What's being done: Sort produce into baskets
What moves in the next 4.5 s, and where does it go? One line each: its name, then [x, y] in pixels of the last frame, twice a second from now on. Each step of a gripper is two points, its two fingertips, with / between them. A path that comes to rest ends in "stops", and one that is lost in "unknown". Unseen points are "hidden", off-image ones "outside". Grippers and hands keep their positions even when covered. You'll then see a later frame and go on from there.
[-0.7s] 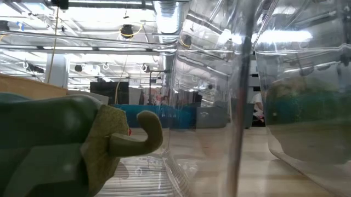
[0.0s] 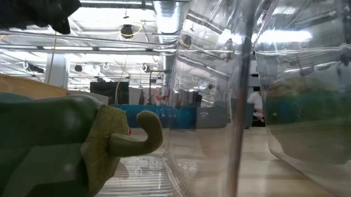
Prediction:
robot's left gripper: [80, 4]/[80, 4] [81, 10]/[81, 10] [88, 27]/[88, 27] [90, 40]/[90, 40] [92, 56]/[92, 56] [92, 57]/[92, 57] [90, 47]/[90, 47] stops

